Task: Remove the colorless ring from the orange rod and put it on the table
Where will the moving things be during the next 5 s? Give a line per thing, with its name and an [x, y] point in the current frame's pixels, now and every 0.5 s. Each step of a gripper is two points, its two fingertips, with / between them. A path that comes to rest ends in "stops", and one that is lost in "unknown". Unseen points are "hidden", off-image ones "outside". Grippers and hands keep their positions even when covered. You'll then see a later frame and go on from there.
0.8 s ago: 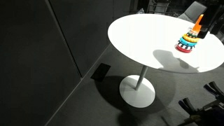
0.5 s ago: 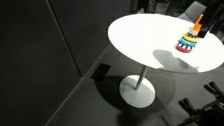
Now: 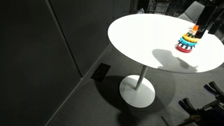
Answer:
gripper: [212, 35]/[199, 39] [208, 30]/[192, 34] [212, 28]/[194, 30] [210, 27]/[193, 28] [210, 28]/[192, 29] [208, 28]/[190, 28] [206, 30]/[189, 29] [204, 31]/[187, 30] [204, 35]/[188, 32] stops

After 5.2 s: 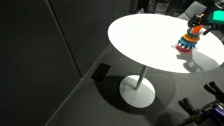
clear plastic ring: [196, 31] [199, 26] [204, 15] [205, 6] [198, 15] [191, 25] [184, 35] [180, 44] [173, 52] [170, 54] [169, 54]
gripper: [203, 34]/[188, 32] [205, 29]/[190, 27] [212, 19]/[195, 15] [211, 10]/[195, 5] [201, 16]/[186, 11] [190, 30]/[176, 26] [190, 38]/[176, 36] [188, 45]/[175, 43] [189, 49]/[175, 47] [195, 48]/[179, 48] [202, 41]/[185, 41]

